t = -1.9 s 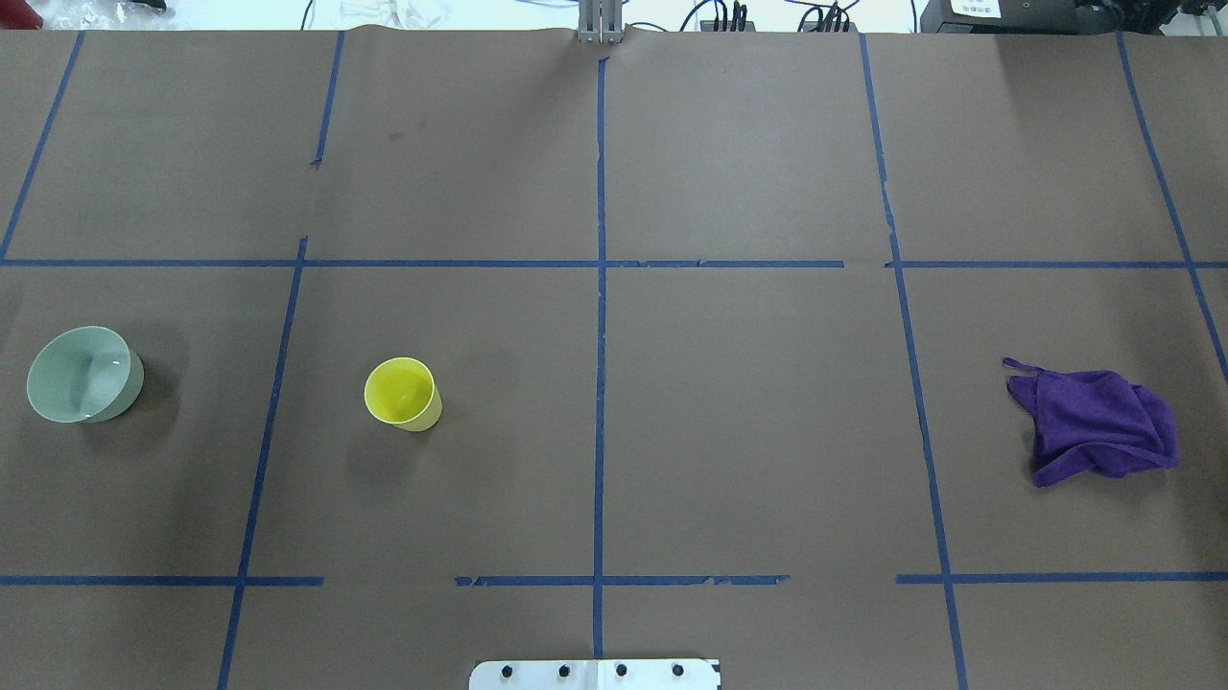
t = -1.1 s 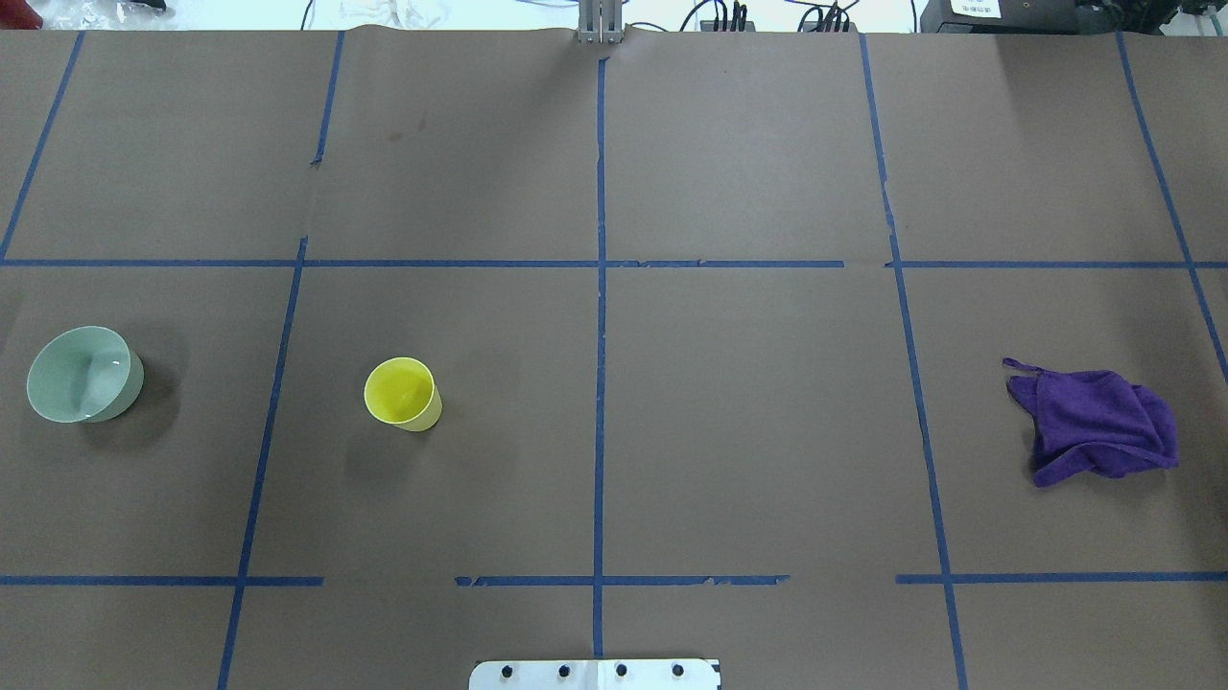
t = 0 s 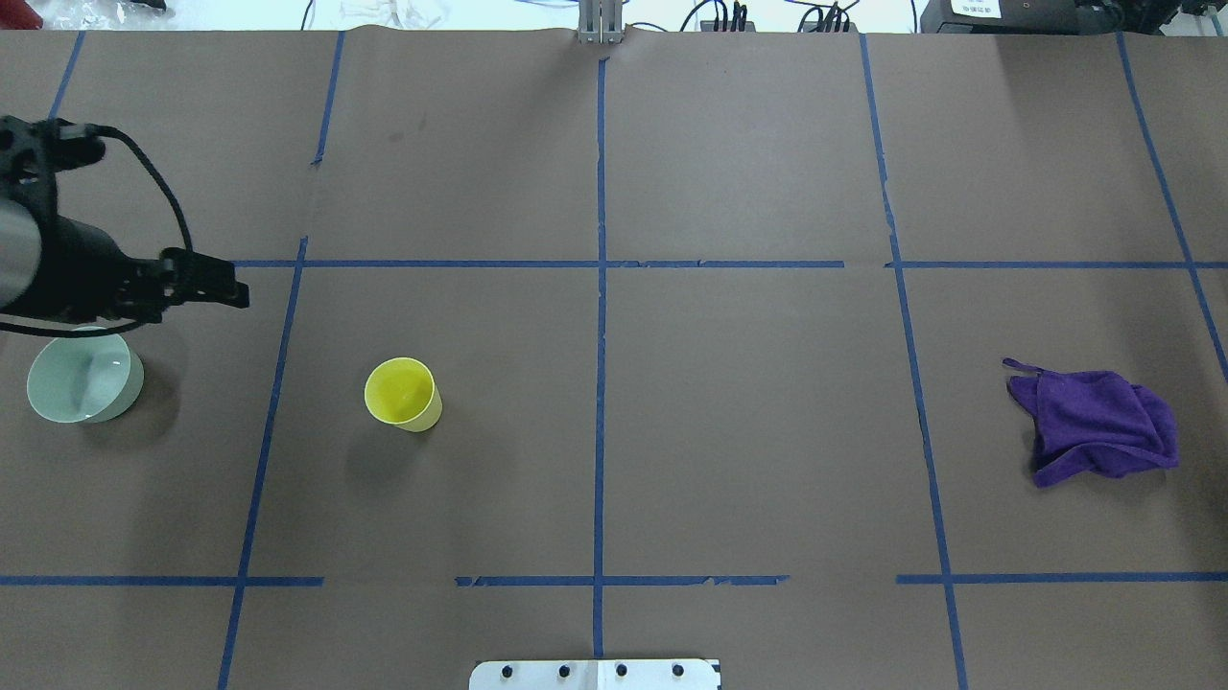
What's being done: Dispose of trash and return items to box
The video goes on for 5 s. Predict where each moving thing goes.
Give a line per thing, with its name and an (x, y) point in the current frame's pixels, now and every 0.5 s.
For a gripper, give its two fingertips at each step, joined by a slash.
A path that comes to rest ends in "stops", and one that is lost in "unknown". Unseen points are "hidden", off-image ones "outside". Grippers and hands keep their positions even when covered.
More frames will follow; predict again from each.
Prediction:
yellow plastic cup: (403, 393) (403, 393) (403, 393) (403, 393) (403, 391) (399, 371) (335, 280) (251, 200) (182, 165) (67, 132) (48, 132)
robot's left gripper: (153, 304)/(233, 291) (291, 356)/(367, 339) (339, 383)/(410, 369) (345, 401)/(411, 389) (367, 404)/(400, 398) (376, 381)/(378, 380) (317, 296)/(321, 295) (223, 208)/(226, 207) (116, 159)/(120, 159) (32, 129)/(36, 130) outside
robot's right gripper: outside outside outside outside outside outside outside (1169, 364)/outside (1121, 420)/(1189, 421) (1112, 438)/(1157, 437) (1123, 434)/(1127, 434)

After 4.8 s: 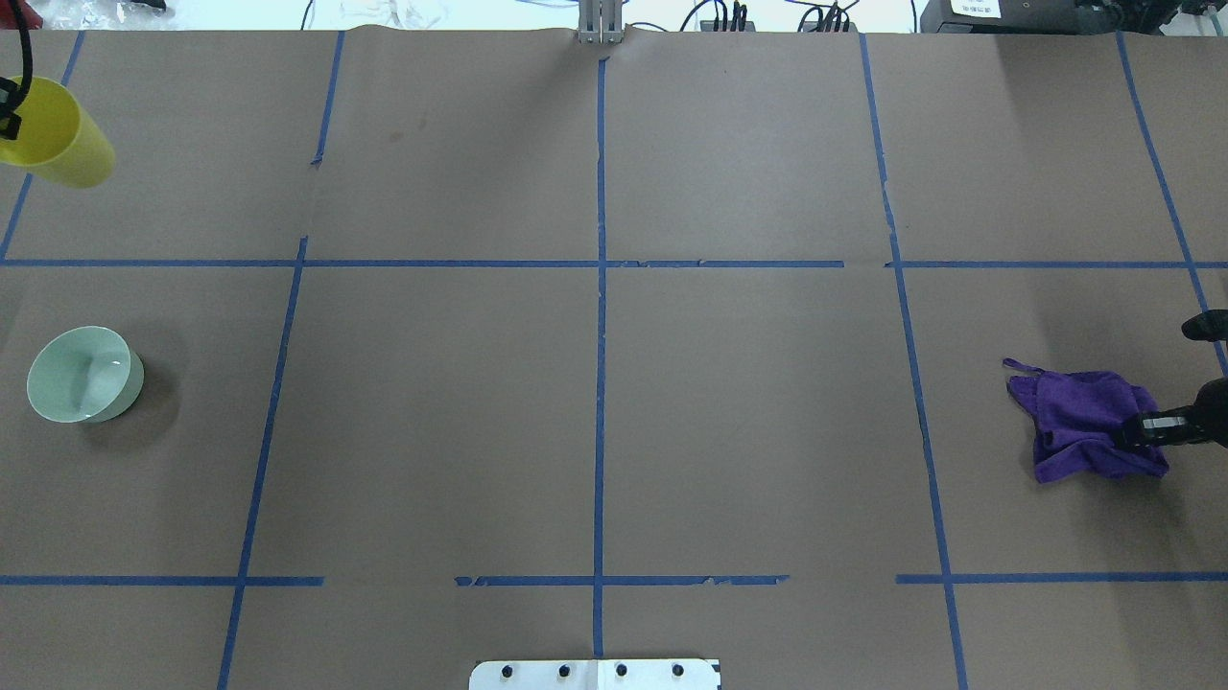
purple cloth: (1090, 424) (1088, 418) (1093, 381) (1121, 307) (1168, 289) (1197, 284) (1208, 278) (1217, 274) (1220, 280) (1224, 291) hidden
robot's right gripper: (1120, 438)/(1139, 438) (1124, 421)/(1128, 421) (1143, 361)/(1147, 361) (1170, 292)/(1174, 293) outside outside outside outside outside outside outside

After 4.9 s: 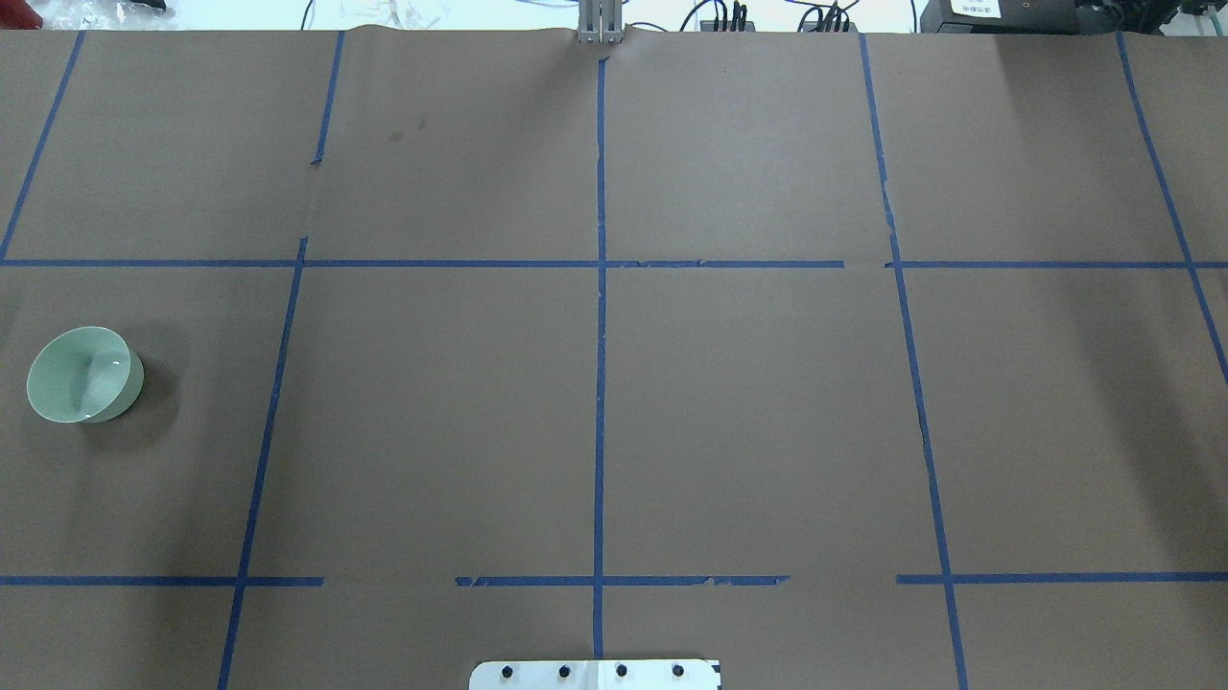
pale green bowl: (84, 374) (84, 374) (84, 374) (84, 374) (86, 374) (91, 377) (84, 397) (35, 376) hidden hidden hidden
robot's left gripper: outside outside outside outside/(52, 365) (25, 347)/(79, 353) (66, 362)/(70, 362) (58, 392)/(61, 392) outside outside outside outside

